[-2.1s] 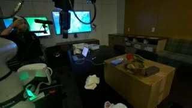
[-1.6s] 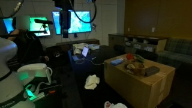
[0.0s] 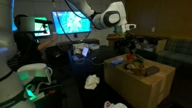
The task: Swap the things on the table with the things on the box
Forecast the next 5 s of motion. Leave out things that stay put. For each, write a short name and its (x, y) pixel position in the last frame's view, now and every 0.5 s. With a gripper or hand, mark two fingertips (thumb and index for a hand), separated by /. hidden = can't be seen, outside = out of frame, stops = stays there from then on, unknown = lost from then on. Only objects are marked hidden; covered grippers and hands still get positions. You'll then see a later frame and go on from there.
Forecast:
brown plush toy: (135, 68) (135, 68) (135, 68) (134, 68) (134, 68) (133, 69) (134, 68) (130, 63) (120, 64) (106, 77) (101, 87)
dark grey block: (152, 71) (152, 71) (152, 71) (151, 71) (150, 71) (145, 68) stops
human hand on the left: (56, 34)/(58, 35) (56, 36)/(59, 37) (57, 37)/(59, 39) (56, 39)/(59, 40) (55, 41)/(58, 42) (53, 39)/(56, 41) (50, 36)/(52, 37) (42, 33)/(45, 34) (38, 36)/(41, 37) (42, 44)/(44, 45) (44, 49)/(47, 51)
gripper: (132, 54)/(121, 53) (144, 63)/(133, 61) (146, 65)/(135, 63) (144, 68)/(134, 66) (140, 70)/(131, 67) (135, 71)/(131, 69) (134, 69)/(133, 68) (131, 64)/(130, 63) (121, 62)/(120, 61) (106, 76)/(105, 75) (102, 86)/(101, 86)

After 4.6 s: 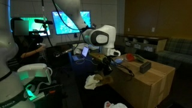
brown plush toy: (103, 80) (101, 89) (100, 93) (100, 98) (100, 102) stops
white plastic bag: (116, 106) (116, 106) (116, 106) (116, 106) (116, 106) (116, 106) (117, 107) (117, 107) (117, 104) (119, 91) (123, 70)
human hand on the left: (43, 46)/(46, 47) (45, 50)/(48, 52) (43, 52)/(46, 54) (41, 54)/(44, 56) (40, 56)/(42, 57) (40, 57)/(43, 58) (41, 58)/(43, 59) (40, 53)/(43, 55) (37, 44)/(40, 45) (40, 36)/(42, 37) (48, 34)/(50, 35)
human hand on the right: outside outside outside outside (39, 39)/(40, 42) (40, 40)/(41, 43) (41, 41)/(43, 43) (42, 40)/(43, 42) (39, 34)/(40, 34) (34, 26)/(34, 24) (35, 27)/(35, 25)
gripper: (104, 79)/(103, 78) (102, 88)/(101, 87) (104, 95)/(102, 92) (110, 97)/(104, 90) (112, 107)/(107, 97) outside/(112, 105) outside outside outside (121, 96)/(120, 95) (126, 69)/(124, 68)

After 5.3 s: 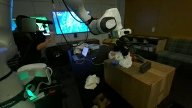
white plastic bag: (122, 59) (121, 59) (122, 62) (125, 62) stops
dark grey block: (145, 67) (145, 67) (145, 67) (145, 67) (145, 67) (145, 67) (145, 67) (147, 68) (149, 69) (149, 69) (151, 68)
human hand on the left: (52, 34)/(55, 35) (54, 38)/(57, 38) (56, 39)/(58, 40) (54, 34)/(57, 35) (53, 34)/(56, 35) (53, 37)/(56, 39) (55, 40)/(58, 41) (55, 41)/(58, 42) (55, 41)/(58, 42) (53, 40)/(56, 41) (44, 34)/(47, 36)
human hand on the right: (37, 27)/(37, 25) (39, 27)/(39, 25) (42, 32)/(42, 30) (42, 34)/(43, 33) (44, 37)/(46, 38) (49, 46)/(50, 48) (49, 49)/(50, 51) stops
gripper: (124, 59)/(123, 59) (123, 59)/(122, 59) (124, 63)/(123, 62) (128, 60)/(122, 59) (135, 54)/(126, 53) (144, 58)/(133, 56) (144, 66)/(133, 63) (147, 69)/(138, 67) (152, 71)/(140, 68) (150, 73)/(141, 71) (151, 72)/(143, 70)

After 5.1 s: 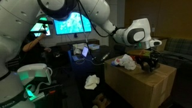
dark grey block: (151, 67) (158, 71) (163, 82) hidden hidden hidden hidden hidden hidden hidden hidden
human hand on the left: (43, 34)/(46, 35) (37, 37)/(40, 39) (37, 49)/(40, 50) (40, 60)/(42, 61) (40, 61)/(43, 62) (40, 57)/(43, 59) (39, 54)/(42, 56) (40, 54)/(43, 56) (41, 57)/(43, 58) (42, 59)/(44, 60) (42, 59)/(45, 60)
human hand on the right: (49, 49)/(50, 51) (48, 51)/(49, 54) (46, 55)/(47, 58) stops
gripper: (152, 72)/(144, 70) (160, 73)/(150, 70) (164, 102)/(152, 95) outside outside outside outside outside outside outside outside

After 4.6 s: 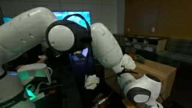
dark grey block: hidden hidden hidden hidden hidden (155, 98) (150, 79) (142, 67) (140, 66) (141, 68) (142, 70)
human hand on the left: (42, 59)/(44, 61) (42, 59)/(45, 60) (42, 58)/(45, 59) (39, 54)/(42, 55) (34, 45)/(37, 47) (40, 37)/(42, 38) (47, 35)/(50, 36) (53, 37)/(56, 38) (55, 37)/(58, 38) (55, 35)/(58, 36) (56, 33)/(58, 34)
gripper: outside outside outside outside outside outside (153, 83)/(144, 79) (142, 69)/(135, 67) (142, 71)/(135, 69) (145, 73)/(137, 71) (153, 66)/(141, 64)

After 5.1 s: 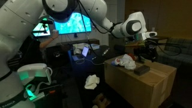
red and green plush vegetable: (135, 58) (135, 58) (135, 58) (135, 58) (135, 58) (135, 58) (136, 58) (137, 58) (138, 59) (137, 57) (135, 53)
human hand on the left: (56, 32)/(59, 34) (57, 34)/(60, 35) (58, 35)/(61, 36) (59, 36)/(61, 37) (59, 38)/(61, 39) (60, 40)/(63, 40) (61, 40)/(63, 41) (62, 40)/(64, 41) (61, 39)/(63, 40) (58, 36)/(60, 36) (52, 29)/(54, 30)
gripper: (153, 62)/(141, 61) (146, 53)/(136, 53) (141, 54)/(131, 53) (138, 54)/(129, 53) (134, 54)/(126, 52) (132, 58)/(124, 56) (132, 60)/(125, 58) (134, 58)/(126, 57) (135, 60)/(127, 58) (134, 59)/(131, 58) (134, 53)/(132, 53)

